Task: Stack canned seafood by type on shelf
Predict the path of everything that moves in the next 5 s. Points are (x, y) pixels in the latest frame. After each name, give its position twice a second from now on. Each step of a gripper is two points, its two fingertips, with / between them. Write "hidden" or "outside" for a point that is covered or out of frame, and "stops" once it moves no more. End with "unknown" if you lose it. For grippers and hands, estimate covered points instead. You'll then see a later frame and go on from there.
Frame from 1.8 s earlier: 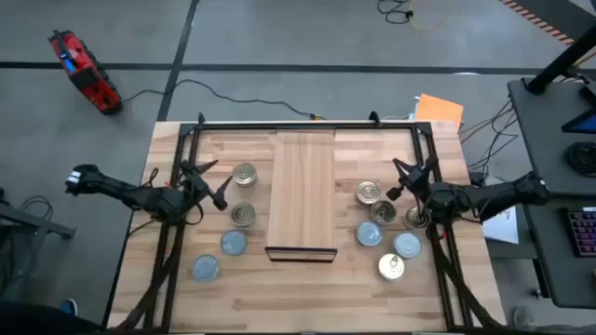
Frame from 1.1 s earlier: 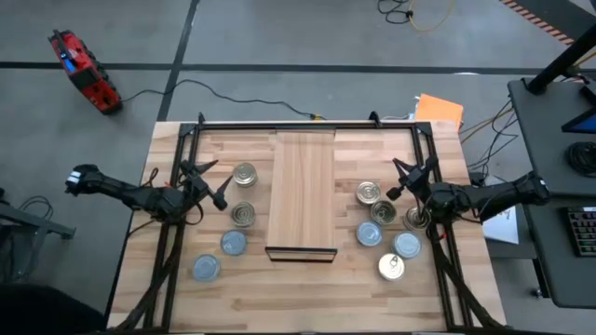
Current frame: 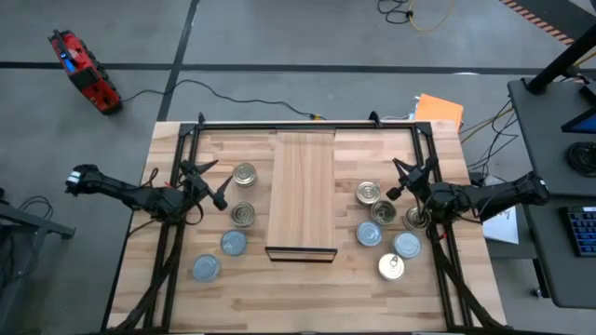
robot's left gripper: (220, 161)/(233, 176) (220, 162)/(233, 176) (220, 161)/(233, 176) (220, 161)/(233, 176) (227, 168)/(232, 174) (226, 167)/(230, 170) (219, 158)/(223, 161) (214, 149)/(220, 155) (217, 144)/(223, 151) (224, 138)/(234, 147) (220, 160)/(234, 164)
robot's right gripper: (390, 162)/(391, 162) (390, 162)/(391, 162) (390, 162)/(391, 162) (390, 162)/(391, 162) (390, 162)/(391, 162) (390, 162)/(391, 162) (388, 162)/(388, 162) (391, 151)/(391, 151) (385, 143)/(385, 143) (388, 129)/(388, 129) (380, 114)/(380, 114)

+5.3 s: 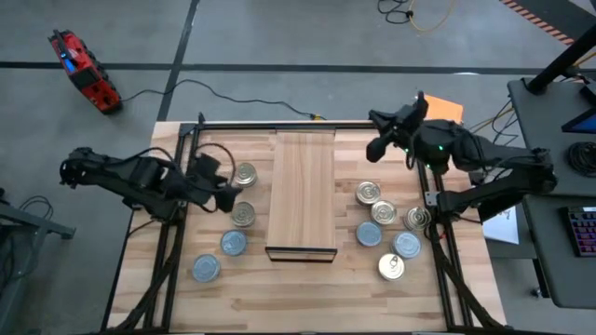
robot's left gripper: (230, 183)/(243, 192) (209, 205)/(224, 213) (222, 203)/(236, 205) (232, 201)/(244, 205) (233, 209)/(233, 210) (234, 213)/(234, 213) (230, 216)/(230, 216) (228, 215)/(228, 215) (225, 215)/(225, 215) stops
robot's right gripper: (367, 112)/(367, 112) (358, 120)/(358, 120) (360, 118)/(360, 118) stops

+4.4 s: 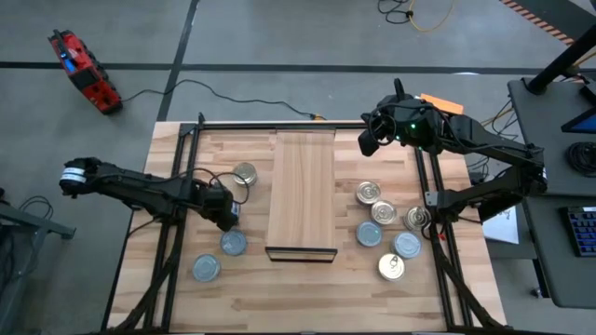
silver-top can with blue label: (233, 213) (233, 215) (234, 217) (234, 218) (234, 218) (234, 218) (233, 218) (230, 216) hidden (271, 165) (287, 171)
robot's left gripper: (221, 215)/(221, 215) (221, 214)/(221, 214) (219, 206)/(219, 206) (224, 211)/(233, 211) (220, 211)/(239, 211) (220, 212)/(239, 212) (221, 213)/(240, 214) (226, 213)/(237, 214) (223, 193)/(233, 199) (266, 160)/(267, 173) (281, 166)/(282, 178)

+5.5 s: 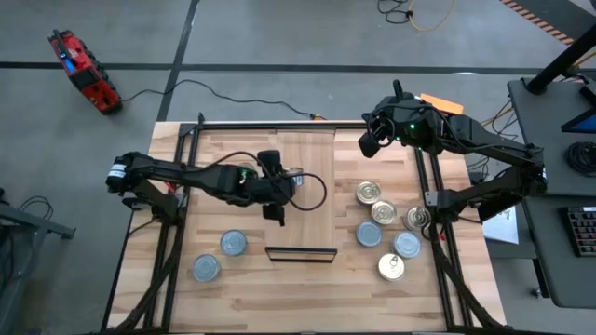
robot's left gripper: (288, 172)/(289, 186) (288, 173)/(290, 187) (290, 176)/(291, 190) (289, 173)/(291, 194) (290, 176)/(292, 198) (287, 178)/(290, 200) (286, 165)/(290, 184) (292, 187)/(292, 188) (291, 190)/(291, 190) (289, 176)/(289, 176) (290, 166)/(290, 166)

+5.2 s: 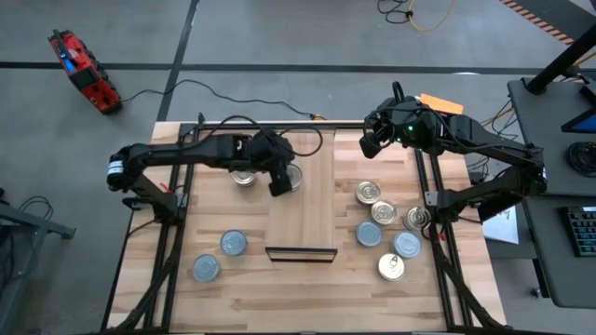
robot's left gripper: (289, 162)/(289, 162) (282, 164)/(282, 164) (268, 127)/(268, 127) (270, 163)/(270, 163) (272, 184)/(272, 184) (280, 160)/(280, 160) (280, 157)/(280, 157) (279, 152)/(279, 152) (279, 147)/(279, 147) (268, 169)/(268, 169) (269, 167)/(269, 167)
robot's right gripper: (365, 120)/(365, 120) (376, 145)/(376, 145) (380, 196)/(380, 196) (372, 230)/(372, 230) (371, 245)/(371, 245) (365, 241)/(365, 241) (362, 232)/(362, 231) (359, 232)/(363, 228) (361, 232)/(366, 227) (370, 231)/(372, 229) (372, 240)/(373, 240)

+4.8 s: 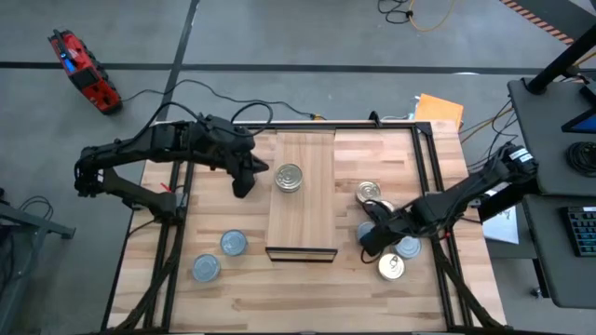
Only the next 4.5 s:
robot's left gripper: (268, 168)/(268, 168) (270, 162)/(270, 162) (273, 159)/(273, 159) (273, 159)/(273, 159) (274, 159)/(274, 159) (280, 162)/(280, 162) stops
robot's right gripper: (370, 237)/(371, 237) (372, 242)/(372, 241) (371, 243)/(371, 243) (371, 249)/(371, 249) (382, 237)/(382, 237) (381, 237)/(382, 237) (380, 238)/(381, 238) (381, 237)/(382, 237) (386, 235)/(386, 235) (387, 233)/(387, 233)

